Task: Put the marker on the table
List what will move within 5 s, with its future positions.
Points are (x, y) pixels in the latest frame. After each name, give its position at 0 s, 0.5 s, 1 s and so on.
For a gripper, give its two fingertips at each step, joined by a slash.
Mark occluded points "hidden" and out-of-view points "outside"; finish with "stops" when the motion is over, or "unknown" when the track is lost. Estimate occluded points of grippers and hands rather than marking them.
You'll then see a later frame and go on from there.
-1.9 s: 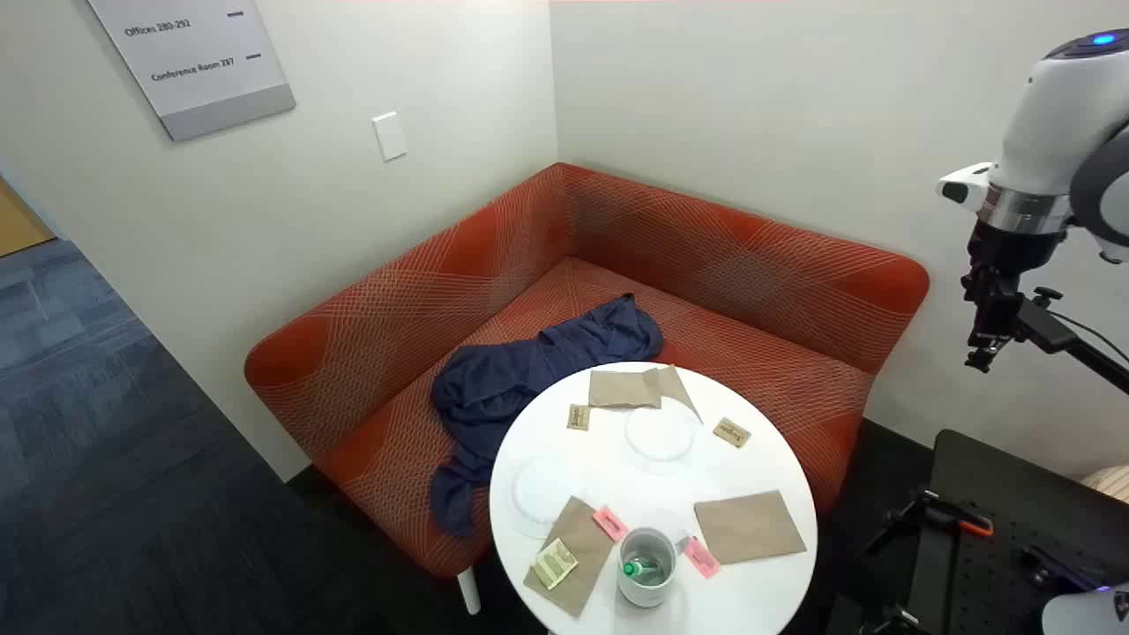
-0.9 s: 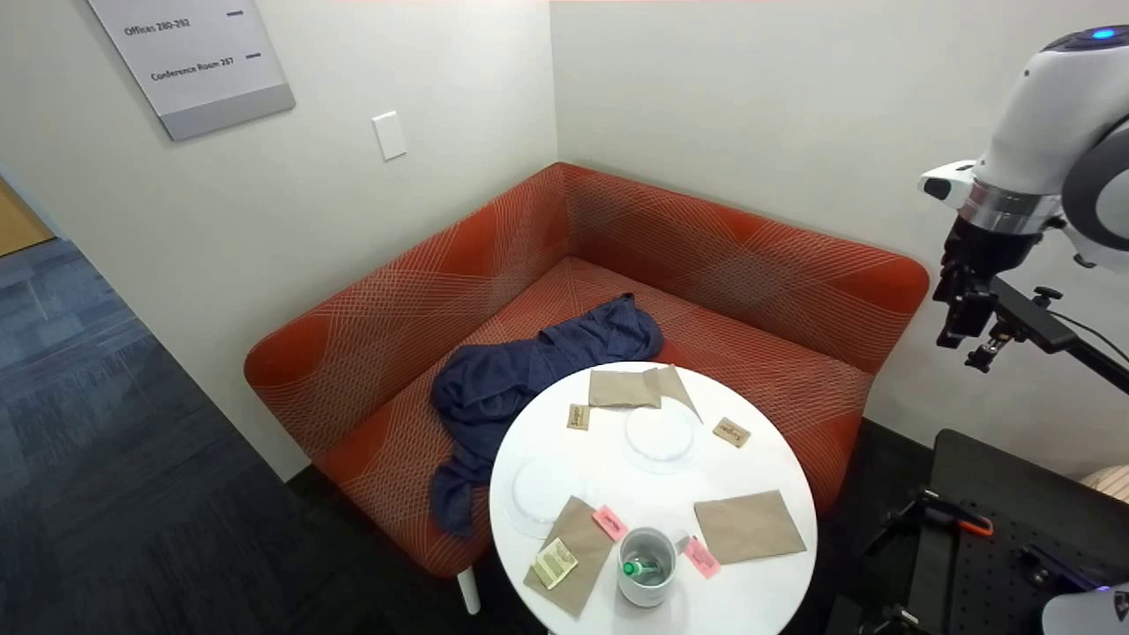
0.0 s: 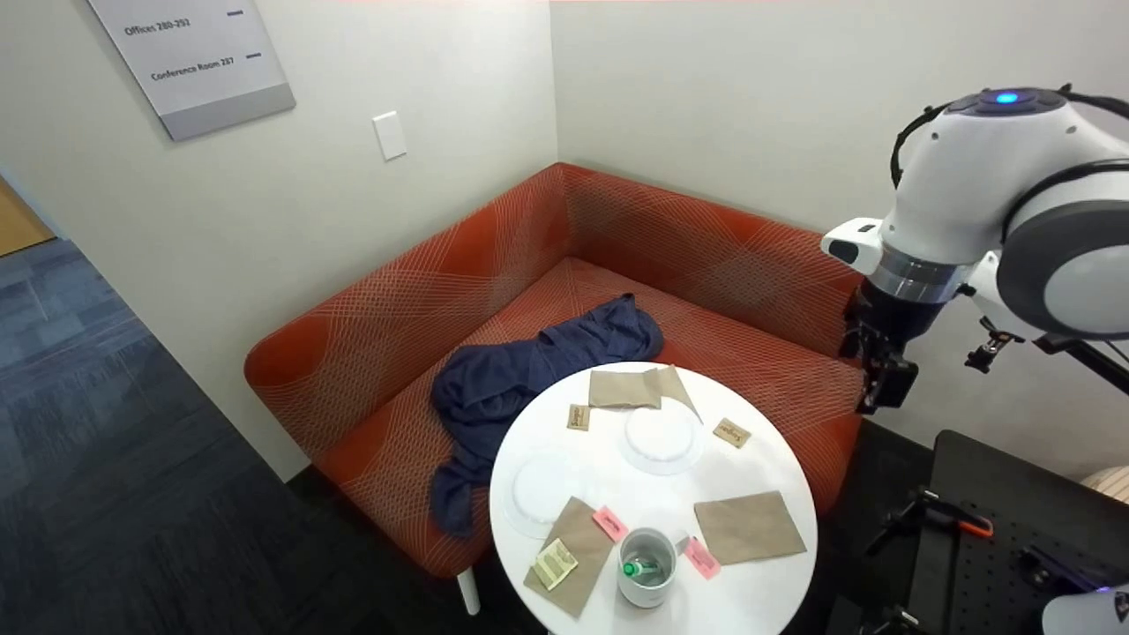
gripper: (843, 356)/(860, 407) (793, 396)/(814, 454) (737, 436)/(761, 501) (692, 475)/(724, 544) (684, 477)/(718, 545) (685, 481)/(721, 548) (685, 489)/(721, 555) (696, 525)/(722, 564) (676, 518)/(702, 555) (647, 527)/(671, 562) (637, 534)/(656, 562)

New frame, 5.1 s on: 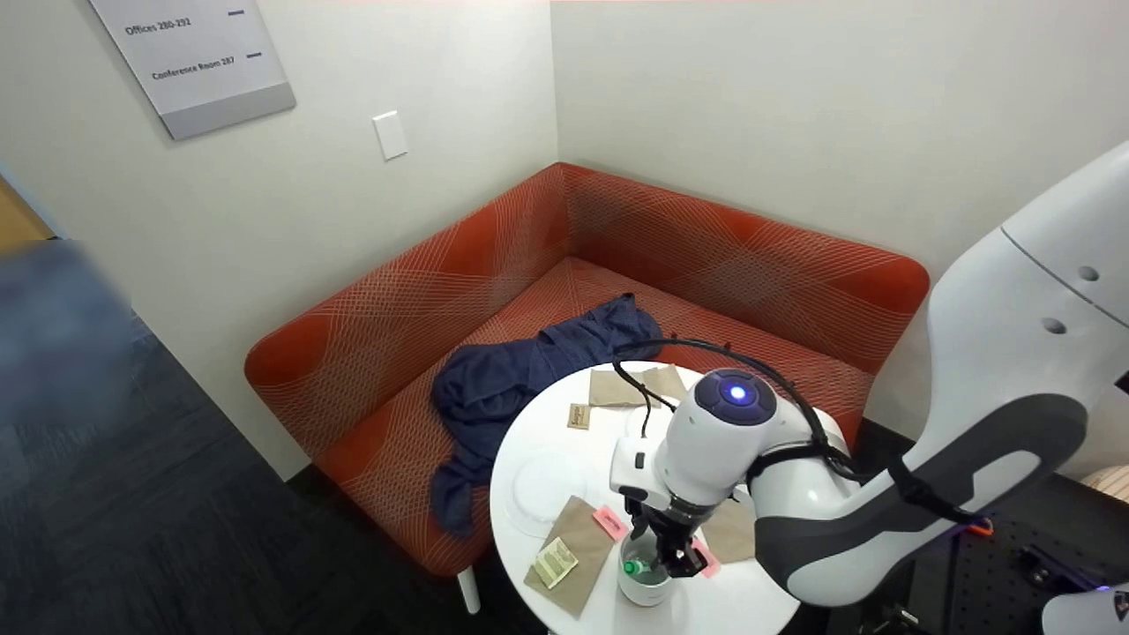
green-capped marker: (642, 568) (642, 568) (642, 568) (642, 568) (642, 568) (640, 568) (639, 566) (640, 553) (645, 526) (650, 498) (683, 469)
gripper: (635, 535)/(654, 562) (633, 542)/(653, 569) (635, 546)/(653, 573) (633, 548)/(650, 573) (629, 554)/(645, 578) (631, 563)/(638, 574) (629, 562)/(636, 573) (629, 546)/(637, 557) (629, 531)/(637, 543) (631, 497)/(639, 510) (674, 459)/(681, 471)

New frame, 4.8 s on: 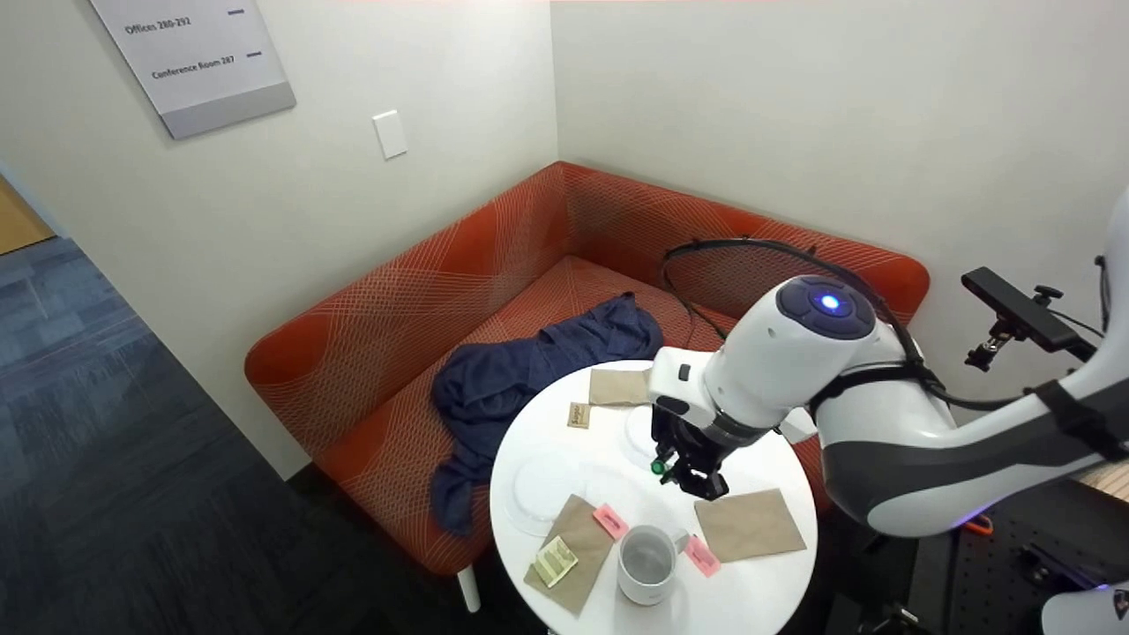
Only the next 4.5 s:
green-capped marker: (667, 473) (707, 464) (725, 469) (730, 476) (724, 479) (719, 479) (712, 479) stops
gripper: (655, 467)/(662, 479) (699, 457)/(705, 469) (721, 459)/(727, 470) (729, 471)/(735, 481) (715, 473)/(721, 482) (711, 475)/(717, 484) (701, 461)/(719, 489) (686, 436)/(709, 482) (696, 402)/(720, 452) (712, 390)/(736, 443)

